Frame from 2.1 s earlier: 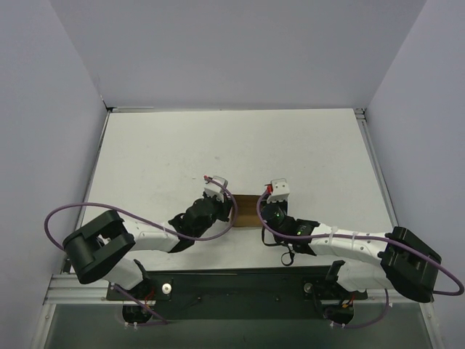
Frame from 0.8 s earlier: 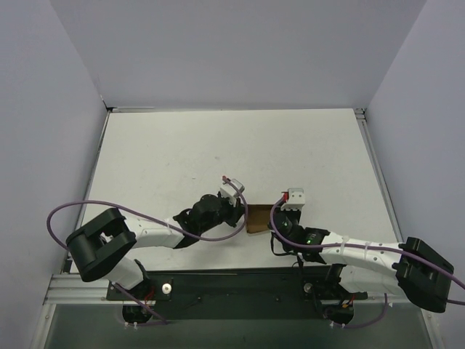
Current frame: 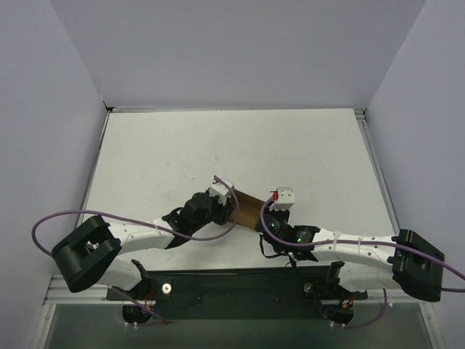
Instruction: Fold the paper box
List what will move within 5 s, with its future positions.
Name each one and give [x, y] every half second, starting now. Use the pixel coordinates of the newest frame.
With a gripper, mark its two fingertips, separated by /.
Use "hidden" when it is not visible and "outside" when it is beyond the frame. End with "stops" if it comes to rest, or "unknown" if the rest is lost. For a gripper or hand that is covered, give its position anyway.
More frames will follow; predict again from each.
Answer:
robot's left gripper: [226, 202]/[234, 207] [222, 195]/[230, 201] [223, 190]/[231, 198] [228, 186]/[234, 195] [232, 189]/[232, 189] [233, 191]/[233, 191] [233, 195]/[233, 195] [233, 197]/[233, 197] [231, 200]/[231, 200] stops
robot's right gripper: [266, 211]/[269, 211] [264, 211]/[267, 211] [263, 211]/[266, 211] [262, 211]/[265, 211] [262, 210]/[264, 210] [260, 208]/[263, 208] [261, 208]/[264, 208] [262, 207]/[265, 207] [261, 205]/[264, 205] [259, 204]/[261, 204] [258, 203]/[260, 204]

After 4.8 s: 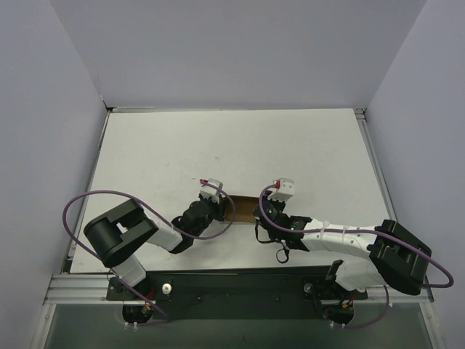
brown paper box: [243, 209] [244, 209] [243, 210] [245, 215] [247, 219] [248, 223] [247, 233] [246, 241] stops
robot's left gripper: [229, 200]/[229, 200] [229, 201]/[229, 201] [228, 202]/[228, 202] [233, 208]/[233, 208] [234, 210]/[234, 210] [235, 213]/[235, 213] [227, 226]/[234, 233] [218, 229]/[229, 238] [210, 198]/[227, 205] [222, 219]/[236, 226] [225, 225]/[234, 230]
robot's right gripper: [258, 203]/[261, 204] [257, 202]/[260, 203] [257, 205]/[259, 206] [253, 220]/[264, 221] [266, 224]/[283, 224] [259, 204]/[272, 204] [254, 223]/[263, 224] [254, 225]/[262, 225] [254, 224]/[262, 225] [254, 224]/[262, 225] [253, 223]/[269, 224]

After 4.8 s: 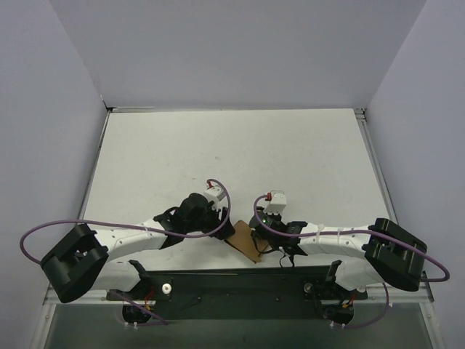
robot's left gripper: [223, 224]/[234, 230] [230, 225]/[235, 228] [231, 225]/[235, 227] [223, 225]/[233, 230] [221, 228]/[231, 232] [225, 231]/[234, 234] [228, 234]/[234, 236] [234, 236]/[238, 237] [228, 226]/[239, 230] [220, 228]/[232, 232] [229, 227]/[234, 229]
robot's right gripper: [254, 224]/[263, 225] [259, 227]/[278, 229] [259, 240]/[274, 245] [260, 239]/[266, 242] [259, 238]/[264, 241] [259, 237]/[264, 240] [261, 236]/[266, 239] [265, 235]/[270, 237] [264, 235]/[268, 238] [263, 235]/[268, 238] [259, 236]/[274, 244]

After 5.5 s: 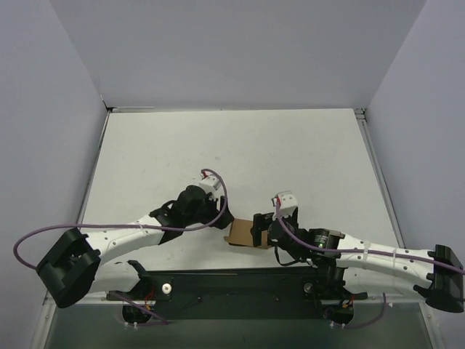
brown paper box: [249, 233] [248, 233] [250, 233] [249, 229] [247, 225] hidden [241, 237] [241, 237] [240, 236] [236, 234] [233, 229]
robot's left gripper: [219, 213]/[233, 218] [205, 207]/[220, 211] [200, 200]/[214, 205] [192, 198]/[207, 203] [195, 199]/[208, 206] [209, 203]/[216, 214] [224, 216]/[229, 229] [228, 222]/[229, 227] [230, 227]/[230, 227] [227, 224]/[227, 224] [225, 221]/[225, 221]
robot's right gripper: [252, 230]/[276, 225] [241, 251]/[257, 230] [238, 250]/[248, 229] [242, 241]/[245, 234] [244, 232]/[245, 229] [245, 224]/[246, 221] [237, 232]/[238, 230] [236, 234]/[236, 232] [242, 222]/[248, 214] [258, 222]/[268, 214] [254, 230]/[262, 224]

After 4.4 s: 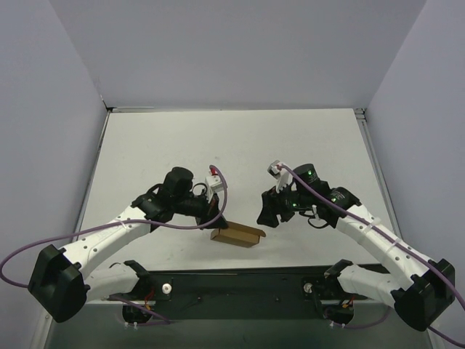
brown paper box: [237, 235] [233, 229] [233, 228] [231, 226] [228, 225] [225, 226] [223, 225] [221, 225] [220, 224] [220, 224] [216, 227]
robot's left gripper: [228, 225]/[228, 225] [226, 221]/[226, 221] [225, 220]/[225, 220] [223, 219]/[223, 219] [221, 216]/[221, 216] [218, 218]/[218, 218] [217, 216]/[217, 216] [215, 214]/[215, 214] [215, 214]/[215, 214] [215, 214]/[215, 214] [214, 210]/[214, 210]
robot's right gripper: [258, 222]/[268, 213] [255, 230]/[263, 223] [256, 227]/[261, 224] [256, 226]/[258, 225] [252, 221]/[254, 221] [247, 223]/[250, 223] [245, 221]/[247, 221] [243, 221]/[245, 221] [242, 222]/[245, 222] [243, 225]/[246, 225] [236, 229]/[239, 229]

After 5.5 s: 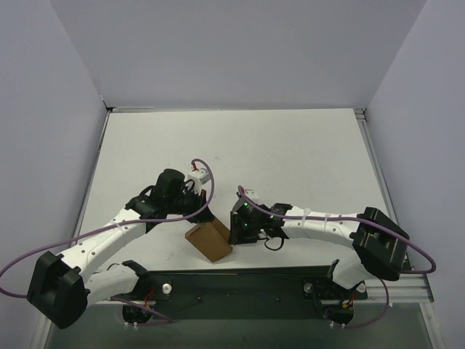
brown paper box: [210, 239] [217, 238] [222, 236] [222, 232] [230, 228] [235, 229] stops
robot's left gripper: [213, 217]/[213, 217] [223, 216]/[223, 216] [225, 217]/[225, 217] [223, 216]/[224, 218] [212, 198]/[219, 208] [225, 203]/[229, 212] [227, 203]/[232, 214] [229, 202]/[232, 210] [232, 207]/[232, 208] stops
robot's right gripper: [229, 243]/[237, 243] [227, 235]/[245, 222] [225, 250]/[240, 228] [230, 242]/[234, 235] [241, 235]/[246, 228] [246, 237]/[250, 230] stops

